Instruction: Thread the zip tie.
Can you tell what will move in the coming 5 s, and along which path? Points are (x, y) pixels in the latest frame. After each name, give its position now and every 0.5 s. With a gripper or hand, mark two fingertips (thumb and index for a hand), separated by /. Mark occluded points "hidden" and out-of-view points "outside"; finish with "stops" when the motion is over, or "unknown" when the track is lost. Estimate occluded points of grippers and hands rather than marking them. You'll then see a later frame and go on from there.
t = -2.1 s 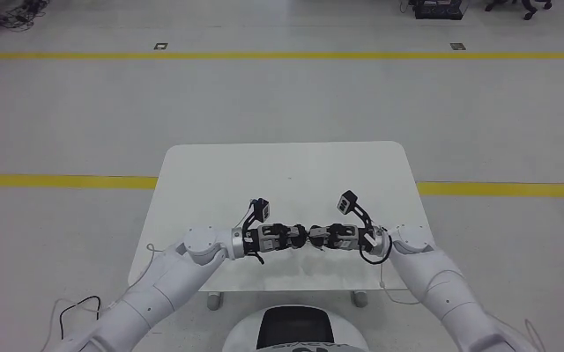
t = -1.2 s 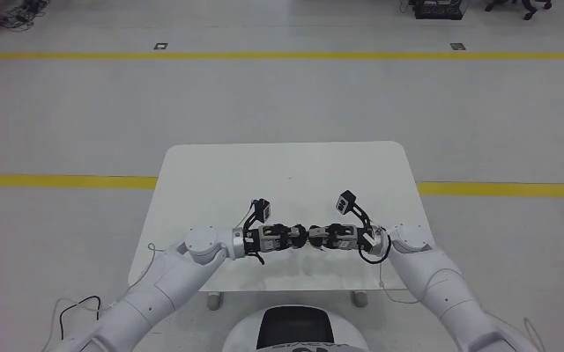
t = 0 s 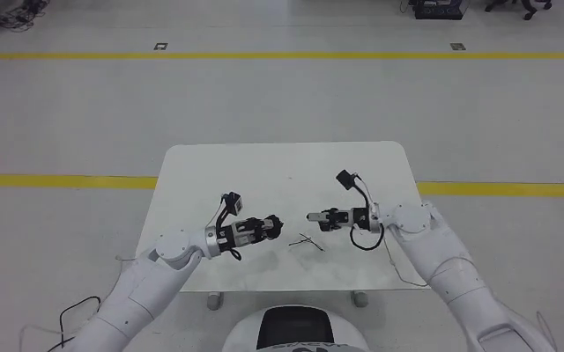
black zip tie: (281, 224) (283, 226) (285, 228) (287, 230) (287, 230) (283, 227) (273, 222) stops
hand on the left: (276, 224)/(280, 224) (278, 226)/(282, 226) (280, 228)/(284, 228) (282, 229)/(286, 230) (282, 229)/(286, 230) (277, 226)/(282, 227) (268, 222)/(272, 223) stops
hand on the right: (308, 216)/(320, 224) (302, 230)/(314, 232) (296, 243)/(309, 240) (296, 250)/(307, 242) (294, 253)/(304, 244) (299, 253)/(307, 244) (302, 250)/(309, 244) stops
robot's left gripper: (280, 223)/(280, 222) (284, 226)/(284, 226) (285, 227)/(285, 227) (286, 229)/(286, 229) (286, 228)/(286, 228) (286, 228)/(286, 227) (268, 220)/(268, 220) stops
robot's right gripper: (308, 216)/(320, 221) (300, 227)/(319, 221) (295, 246)/(319, 221) (295, 252)/(319, 223) (294, 256)/(317, 224) (299, 254)/(317, 228) (302, 252)/(315, 233) (302, 253)/(313, 236) (305, 253)/(314, 239) (306, 255)/(312, 243) (305, 252)/(312, 238)

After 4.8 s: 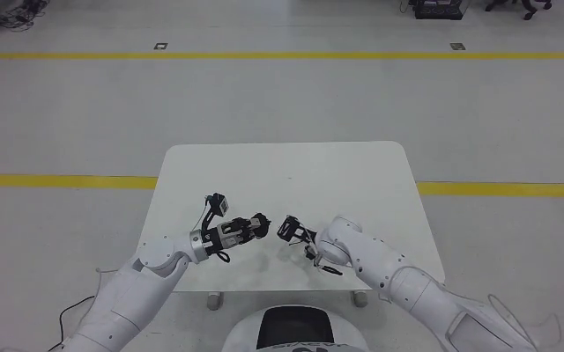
black zip tie: (312, 242) (312, 242) (312, 242) (312, 242) (312, 242) (313, 241) (314, 239) hidden (322, 189) (317, 188) (313, 187)
hand on the right: (306, 251)/(308, 245) (307, 250)/(308, 245) (307, 248)/(308, 245) (307, 246)/(309, 243) (309, 244)/(311, 242) (312, 242)/(314, 240) (315, 240)/(316, 238) (322, 211)/(324, 208) (317, 188)/(320, 186) (314, 188)/(317, 186) (312, 188)/(315, 186)
robot's right gripper: (305, 252)/(313, 239) (306, 252)/(313, 240) (307, 252)/(312, 242) (309, 247)/(309, 247) (310, 245)/(310, 244) (312, 246)/(312, 245) (315, 238)/(315, 238) (332, 204)/(332, 204) (318, 189)/(318, 189) stops

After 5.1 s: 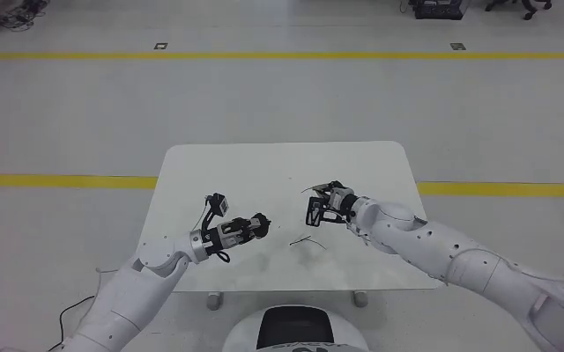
black zip tie: (314, 187) (312, 172) (308, 169) (299, 175) (293, 183) (295, 187) (298, 183) (301, 182) (300, 185) (299, 187) (297, 190)
black zip tie: (269, 222) (269, 222) (269, 222) (269, 222) (269, 222) (269, 222) (274, 222) (277, 214) (278, 209) (279, 204) (279, 200)
hand on the left: (264, 222)/(268, 223) (264, 222)/(268, 223) (264, 222)/(268, 223) (264, 222)/(268, 223) (264, 222)/(268, 223) (264, 222)/(268, 223) (268, 221)/(273, 222) (270, 212)/(275, 214) (271, 207)/(276, 209) (271, 202)/(277, 204) (271, 197)/(277, 200)
hand on the right: (312, 188)/(316, 186) (311, 173)/(315, 172) (308, 170)/(310, 167) (299, 177)/(302, 173) (293, 185)/(296, 181) (294, 188)/(297, 185) (297, 184)/(300, 181) (300, 183)/(303, 180) (299, 186)/(302, 183) (298, 189)/(301, 186) (296, 192)/(299, 189)
robot's left gripper: (268, 221)/(268, 221) (268, 221)/(268, 221) (268, 221)/(268, 221) (268, 221)/(268, 221) (268, 221)/(268, 221) (268, 221)/(268, 221) (272, 221)/(272, 221) (278, 214)/(278, 214) (278, 208)/(278, 208) (279, 203)/(279, 203) (279, 199)/(279, 199)
robot's right gripper: (315, 187)/(315, 186) (314, 172)/(314, 171) (309, 168)/(309, 167) (299, 172)/(299, 172) (293, 184)/(293, 184) (298, 186)/(298, 185) (301, 181)/(300, 180) (304, 179)/(304, 178) (306, 183)/(306, 182) (303, 185)/(303, 185) (301, 188)/(301, 188)

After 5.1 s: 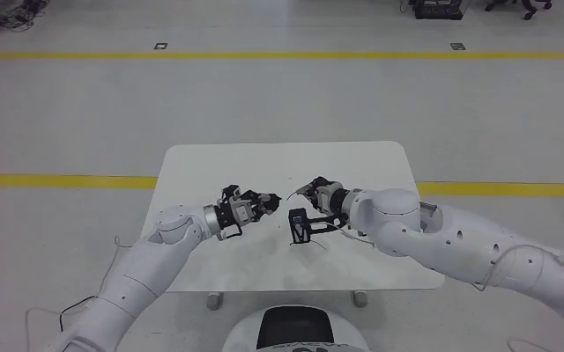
hand on the left: (271, 196)/(278, 199) (274, 198)/(281, 200) (275, 198)/(281, 200) (275, 197)/(281, 200) (276, 198)/(282, 201) (278, 200)/(284, 203) (281, 202)/(286, 205) (280, 202)/(284, 205) (276, 200)/(281, 203) (273, 198)/(277, 201) (267, 199)/(271, 202)
hand on the right: (296, 193)/(299, 189) (298, 193)/(301, 189) (299, 192)/(301, 189) (299, 191)/(301, 189) (299, 191)/(301, 188) (299, 191)/(301, 188) (299, 191)/(301, 188) (298, 190)/(300, 188) (296, 189)/(299, 186) (295, 189)/(297, 185) (293, 181)/(295, 179)
robot's right gripper: (302, 188)/(301, 188) (305, 188)/(305, 187) (305, 187)/(305, 186) (305, 189)/(305, 188) (305, 187)/(305, 187) (305, 187)/(305, 187) (305, 187)/(305, 187) (305, 187)/(305, 187) (304, 186)/(304, 186) (301, 184)/(301, 183) (297, 178)/(297, 177)

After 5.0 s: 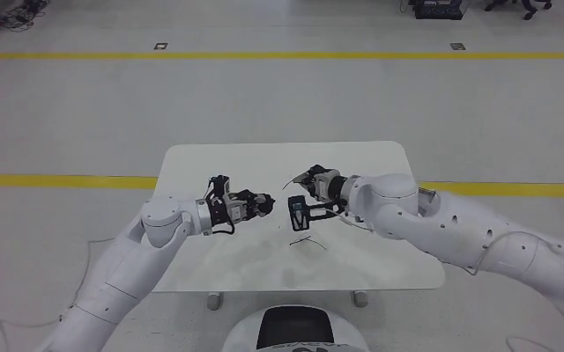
black zip tie: (293, 180) (289, 176) (280, 181) (280, 184) (285, 175) (298, 157) (295, 157) (293, 170) (295, 179) stops
hand on the right: (293, 181)/(295, 179) (288, 178)/(291, 174) (280, 183)/(282, 180) (279, 186)/(282, 183) (285, 176)/(287, 173) (297, 159)/(299, 155) (294, 158)/(296, 155) (293, 171)/(295, 168) (294, 181)/(297, 177) stops
robot's right gripper: (297, 178)/(297, 177) (290, 174)/(290, 174) (281, 180)/(281, 179) (280, 184)/(280, 184) (285, 174)/(285, 173) (299, 159)/(299, 158) (293, 153)/(293, 152) (294, 170)/(294, 169) (297, 181)/(297, 180) stops

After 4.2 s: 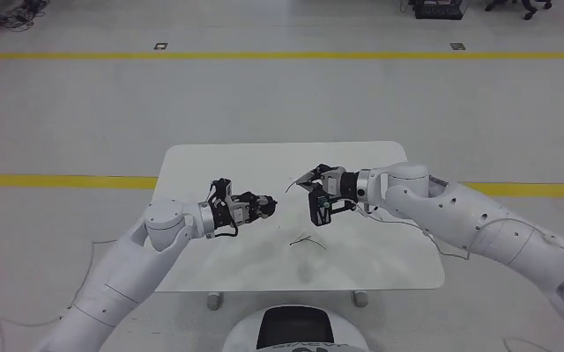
black zip tie: (275, 202) (275, 200) (274, 197) (274, 194) (276, 193) (278, 192) (279, 192) (281, 193) stops
hand on the left: (269, 201)/(274, 202) (269, 198)/(274, 200) (269, 195)/(273, 197) (269, 192)/(274, 194) (270, 191)/(275, 193) (272, 189)/(277, 192) (273, 189)/(278, 192) (274, 190)/(279, 193) stops
robot's left gripper: (274, 202)/(274, 202) (270, 195)/(270, 195) (273, 193)/(274, 193) (273, 194)/(273, 194) (275, 192)/(275, 192) (276, 189)/(276, 189) (278, 193)/(278, 193) stops

